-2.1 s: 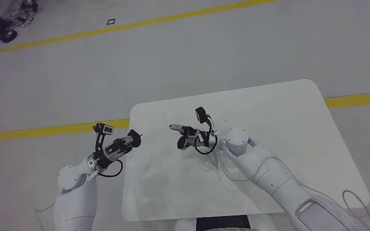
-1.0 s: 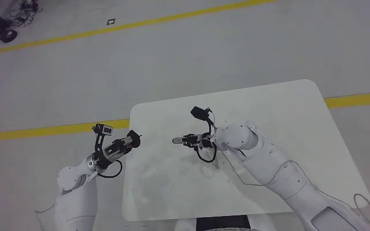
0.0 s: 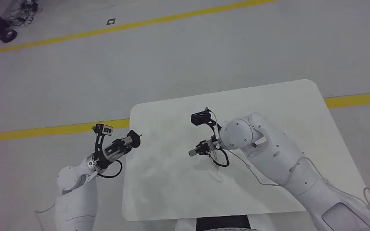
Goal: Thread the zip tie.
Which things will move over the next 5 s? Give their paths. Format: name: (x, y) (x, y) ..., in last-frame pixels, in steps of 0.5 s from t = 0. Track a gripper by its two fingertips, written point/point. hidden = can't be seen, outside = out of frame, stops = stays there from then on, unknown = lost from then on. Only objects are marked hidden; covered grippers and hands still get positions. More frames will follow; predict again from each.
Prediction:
right gripper: (189, 154)/(200, 152) (189, 155)/(200, 153) (191, 159)/(201, 155) (194, 161)/(203, 157) (198, 161)/(206, 157) (202, 159)/(209, 156) (206, 158)/(211, 155) (207, 159)/(212, 156) (208, 159)/(213, 157) stops

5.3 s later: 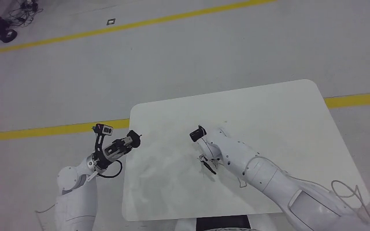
black zip tie: (213, 159) (212, 157) (210, 155) (209, 154) (204, 153) (200, 152) (196, 147) (190, 130) (187, 124) (182, 117) (177, 113)
black zip tie: (139, 137) (139, 137) (139, 137) (139, 137) (139, 137) (139, 137) (139, 137) (139, 137) (139, 137) (146, 133) (151, 128)
left gripper: (139, 136)/(139, 138) (139, 136)/(139, 138) (139, 136)/(139, 138) (139, 136)/(139, 138) (139, 136)/(139, 138) (139, 136)/(139, 138) (139, 136)/(139, 138) (139, 136)/(139, 138) (139, 135)/(140, 138) (145, 132)/(146, 134) (151, 127)/(152, 129)
right gripper: (211, 159)/(213, 158) (210, 157)/(212, 156) (209, 154)/(211, 154) (208, 152)/(210, 153) (204, 152)/(205, 153) (200, 151)/(202, 153) (196, 145)/(197, 147) (190, 129)/(190, 131) (187, 123)/(187, 126) (183, 117)/(183, 120) (177, 114)/(177, 115)

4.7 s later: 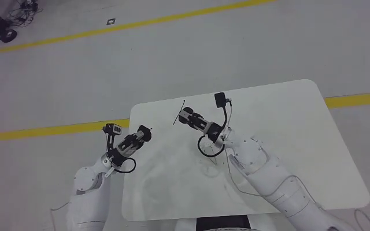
black zip tie: (180, 112) (175, 114) (170, 114) (166, 114) (168, 114) (167, 115) stops
black zip tie: (150, 131) (153, 126) (158, 126) (163, 126) stops
left gripper: (149, 129)/(150, 132) (152, 125)/(153, 127) (157, 125)/(158, 127) (162, 125)/(163, 128) stops
right gripper: (180, 113)/(180, 115) (175, 114)/(176, 114) (171, 114)/(173, 113) (167, 114)/(169, 112) stops

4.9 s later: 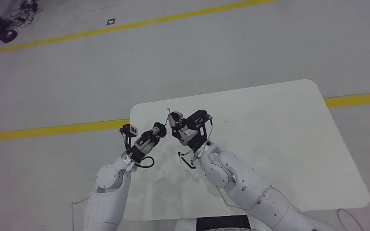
black zip tie: (167, 117) (167, 118) (167, 118) (167, 120) (167, 122) (167, 123) (166, 123) (166, 124) (166, 124) (165, 123) (158, 114)
right gripper: (169, 116)/(171, 114) (169, 116)/(171, 115) (169, 117)/(171, 115) (168, 119)/(170, 117) (167, 120)/(170, 118) (167, 121)/(169, 119) (166, 122)/(169, 120) (166, 122)/(169, 121) (164, 124)/(174, 118) (166, 124)/(194, 109) (179, 119)/(208, 104)

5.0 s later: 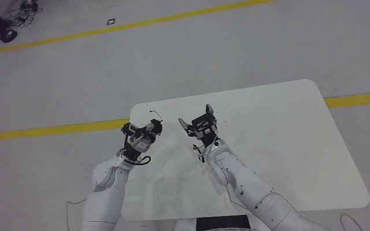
black zip tie: (158, 114) (155, 113) (153, 111) (152, 110) (151, 110) (151, 110) (151, 110) (152, 111) (153, 112) (157, 116) (162, 119)
right gripper: (179, 119)/(208, 104) (179, 120)/(208, 105) (173, 119)/(197, 105) (168, 119)/(186, 106) (165, 120)/(180, 108) (161, 122)/(175, 110) (160, 121)/(169, 112) (159, 120)/(165, 115) (159, 119)/(161, 117) (162, 120)/(163, 119) (166, 122)/(167, 121)

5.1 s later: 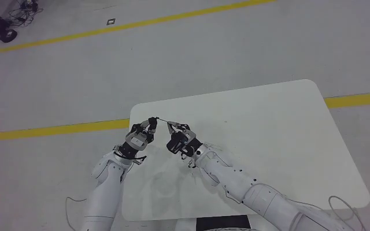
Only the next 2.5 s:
black zip tie: (163, 120) (162, 125) (161, 126) (162, 128) (165, 131) (167, 133)
black zip tie: (156, 119) (156, 119) (156, 119) (158, 121) (160, 123) (161, 126)
left gripper: (152, 118)/(155, 119) (152, 118)/(155, 119) (152, 118)/(155, 119) (154, 120)/(156, 121) (156, 123)/(158, 123) (157, 125)/(160, 125)
right gripper: (167, 122)/(168, 121) (170, 123)/(172, 122) (183, 117)/(202, 106) (197, 110)/(223, 99) (212, 104)/(240, 96) (226, 97)/(257, 92)

